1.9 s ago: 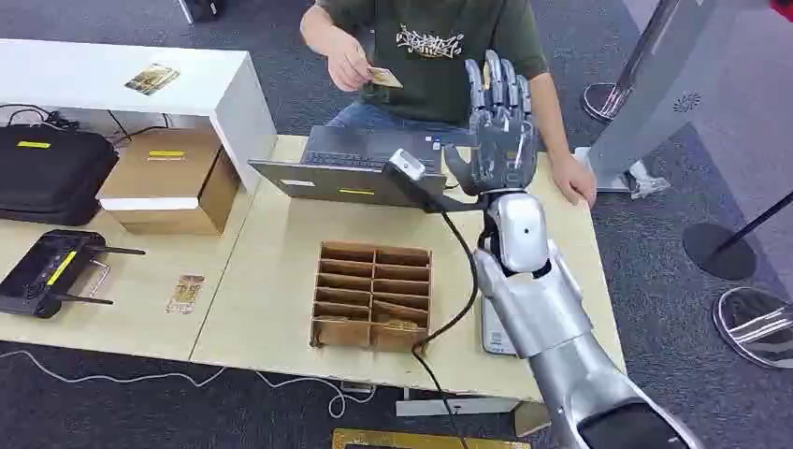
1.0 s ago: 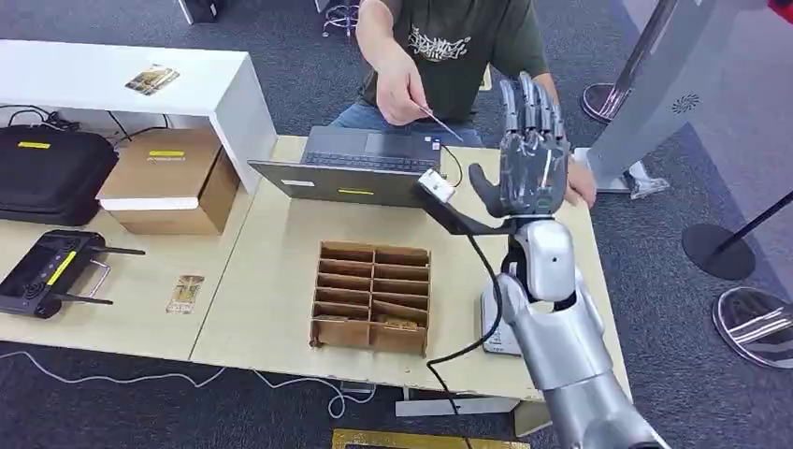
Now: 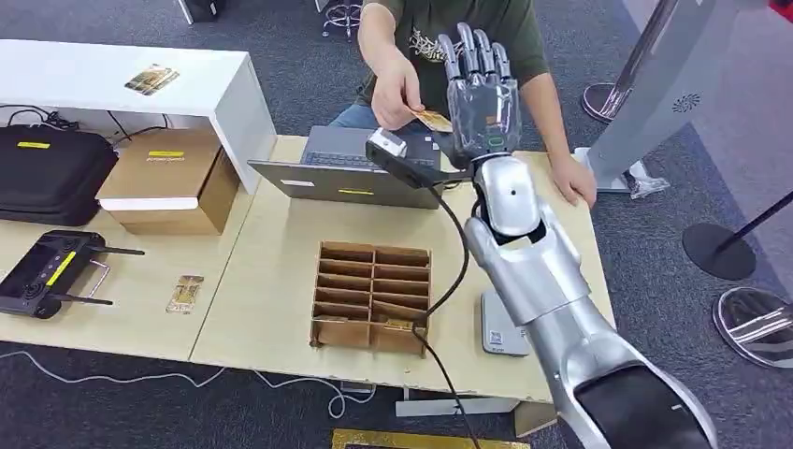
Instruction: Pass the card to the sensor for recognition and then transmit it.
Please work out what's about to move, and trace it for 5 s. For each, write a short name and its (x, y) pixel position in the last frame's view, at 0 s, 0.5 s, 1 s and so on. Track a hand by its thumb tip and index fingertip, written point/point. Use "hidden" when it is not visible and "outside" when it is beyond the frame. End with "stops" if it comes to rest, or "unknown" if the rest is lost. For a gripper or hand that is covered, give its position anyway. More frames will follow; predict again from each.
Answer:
gold printed card: (432, 120) (441, 106) (449, 95) (453, 97) (456, 107) (475, 117) (535, 147) (559, 190) (561, 227) (561, 264) (561, 292)
five-fingered robot hand: (442, 134)/(444, 36) (450, 117)/(450, 62) (454, 105)/(455, 80) (455, 105)/(458, 85) (458, 114)/(461, 89) (479, 124)/(483, 101) (541, 154)/(549, 134) (570, 199)/(579, 182) (572, 236)/(581, 220) (570, 270)/(579, 255) (569, 298)/(578, 282)
human hand on the left: (418, 108)/(409, 117) (426, 98)/(419, 107) (434, 91)/(427, 100) (395, 84)/(388, 92) (289, 68)/(279, 72) (234, 55)/(226, 64) (222, 47)/(207, 53) stops
human hand on the right: (575, 202)/(591, 205) (575, 202)/(591, 205) (575, 202)/(591, 205) (574, 200)/(590, 204) (570, 194)/(589, 201) (559, 173)/(578, 180) (545, 155)/(568, 167) stops

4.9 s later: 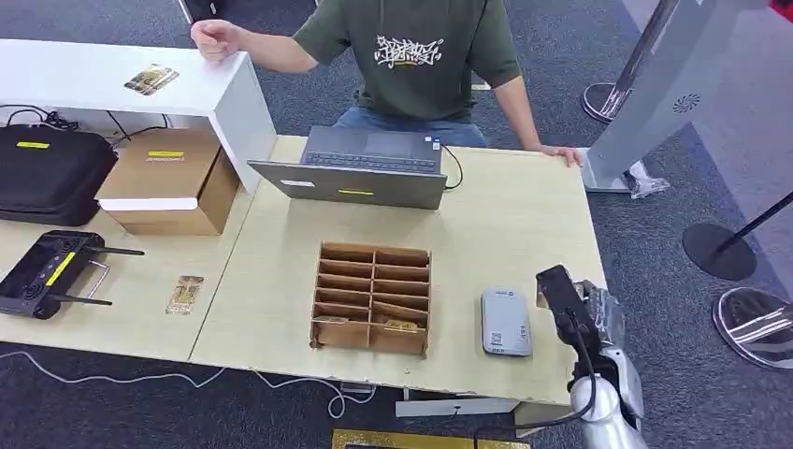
gold printed card: (561, 293) (560, 291) (554, 301) (543, 320) (532, 324) (526, 327) (535, 318) (567, 295) (612, 278) (625, 265) (633, 245)
five-fingered robot hand: (569, 298)/(577, 283) (568, 297)/(578, 281) (561, 308)/(572, 292) (551, 326)/(561, 311) (542, 329)/(553, 314) (536, 330)/(547, 316) (544, 322)/(556, 308) (572, 301)/(588, 290) (611, 283)/(634, 277) (627, 275)/(650, 271) (635, 259)/(655, 253)
human hand on the left: (223, 46)/(207, 50) (227, 45)/(211, 51) (228, 45)/(211, 50) (226, 46)/(208, 50) (224, 47)/(206, 49) (223, 47)/(204, 48) (223, 47)/(204, 48) (222, 48)/(204, 48) (221, 48)/(204, 48) (254, 51)/(240, 56) (340, 68)/(332, 80)
human hand on the right: (545, 153)/(569, 165) (545, 153)/(569, 165) (545, 153)/(569, 165) (545, 153)/(569, 165) outside outside outside outside outside (447, 102)/(450, 109) (450, 114)/(454, 121)

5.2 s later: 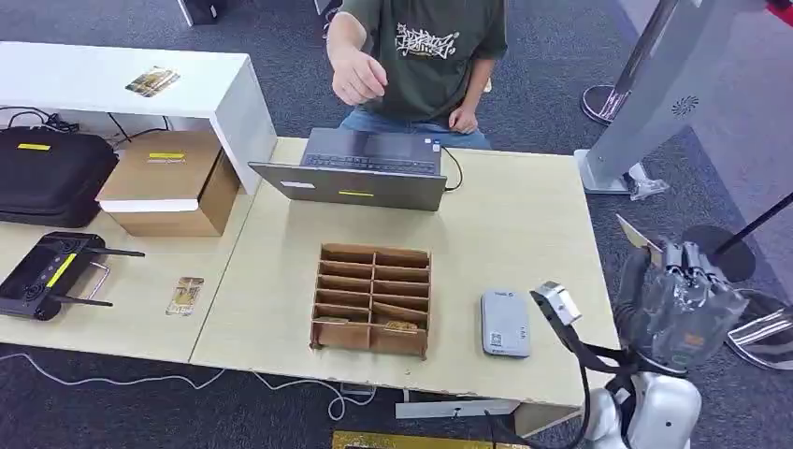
gold printed card: (639, 236) (556, 183) (473, 130) (438, 108) (423, 98) (364, 60) (245, 63) (209, 71) stops
five-fingered robot hand: (639, 251)/(660, 243) (559, 196)/(573, 185) (478, 142)/(485, 126) (443, 118)/(445, 100) (438, 119)/(438, 91) (435, 139)/(435, 65) (437, 143)/(439, 58) (440, 145)/(446, 60) (461, 157)/(479, 75) (500, 191)/(535, 117) (527, 237)/(575, 171)
human hand on the left: (383, 79)/(378, 93) (404, 91)/(399, 105) (424, 103)/(419, 117) (430, 105)/(426, 118) (416, 93)/(412, 106) (357, 47)/(355, 63) (241, 52)/(232, 59) (220, 73)/(199, 85) (228, 87)/(199, 102) stops

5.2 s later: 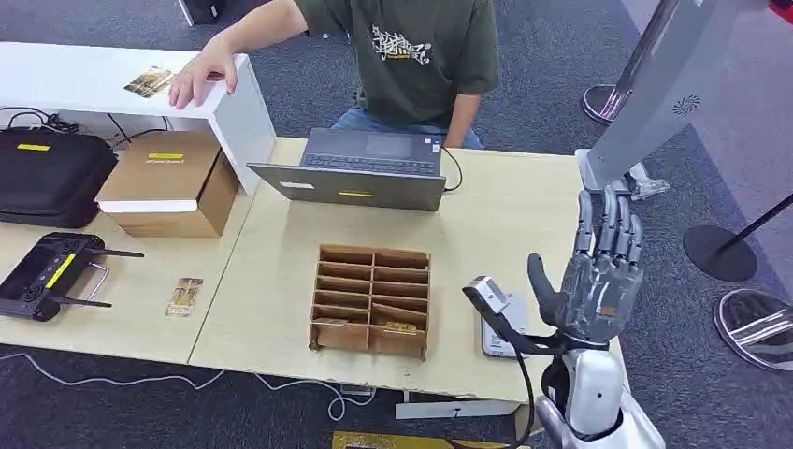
five-fingered robot hand: (534, 256)/(585, 192) (534, 284)/(583, 220) (533, 313)/(581, 248) (493, 347)/(525, 278) (454, 371)/(473, 297) (437, 379)/(447, 307) (420, 381)/(419, 311) (395, 368)/(385, 299) (381, 359)/(368, 292) (379, 355)/(364, 294) (377, 351)/(359, 295)

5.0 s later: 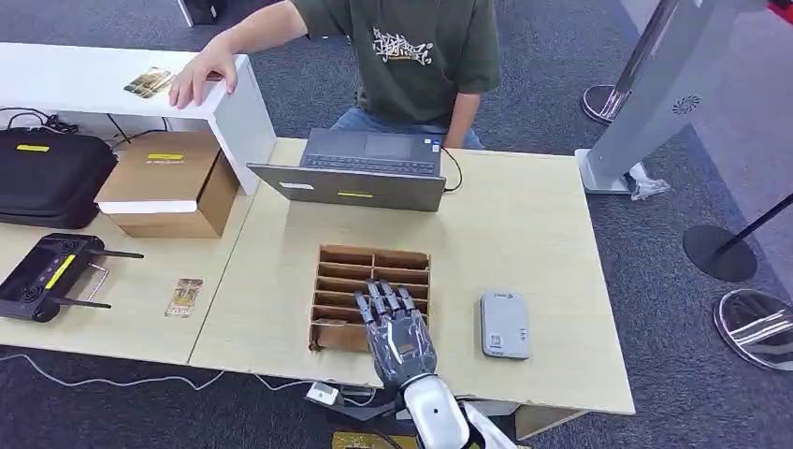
five-fingered robot hand: (377, 351)/(359, 295) (372, 348)/(355, 289) (379, 345)/(368, 286) (398, 342)/(393, 282) (413, 345)/(416, 281) (420, 347)/(426, 280) (419, 348)/(425, 282) (411, 349)/(417, 284) (404, 349)/(409, 286) stops
human hand on the left: (232, 91)/(200, 104) (232, 91)/(200, 104) (232, 91)/(200, 104) (228, 90)/(200, 104) (223, 93)/(201, 104) (223, 101)/(204, 108) (225, 104)/(203, 114) (218, 102)/(196, 112) (207, 96)/(192, 99) (203, 93)/(191, 93) (202, 92)/(191, 91)

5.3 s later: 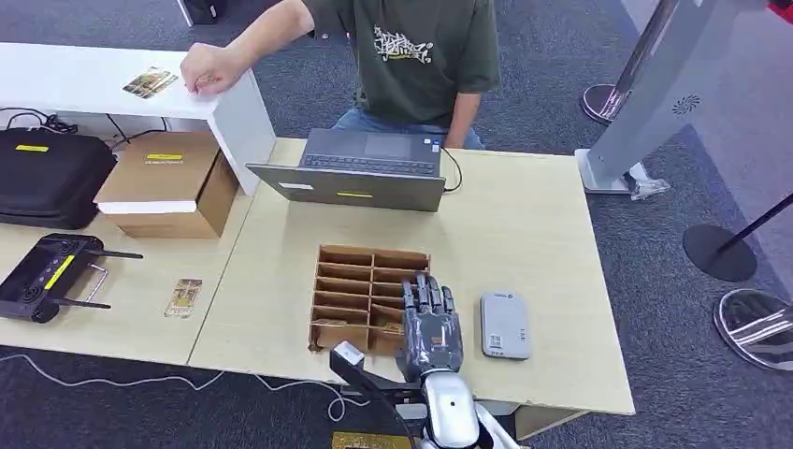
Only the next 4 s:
brown slotted card organizer: (372, 299) (372, 299) (372, 299) (372, 299) (372, 311) stops
five-fingered robot hand: (400, 349)/(406, 283) (400, 347)/(404, 280) (399, 347)/(403, 280) (400, 341)/(404, 284) (402, 339)/(403, 300) (403, 339)/(403, 306) (404, 340)/(404, 305) (414, 311)/(428, 241) (437, 318)/(467, 241)
human hand on the left: (202, 91)/(191, 89) (201, 94)/(188, 93) (198, 93)/(187, 92) (227, 104)/(206, 113) stops
human hand on the right: outside outside outside (468, 138)/(476, 145) (542, 177)/(555, 181) (574, 194)/(588, 197) stops

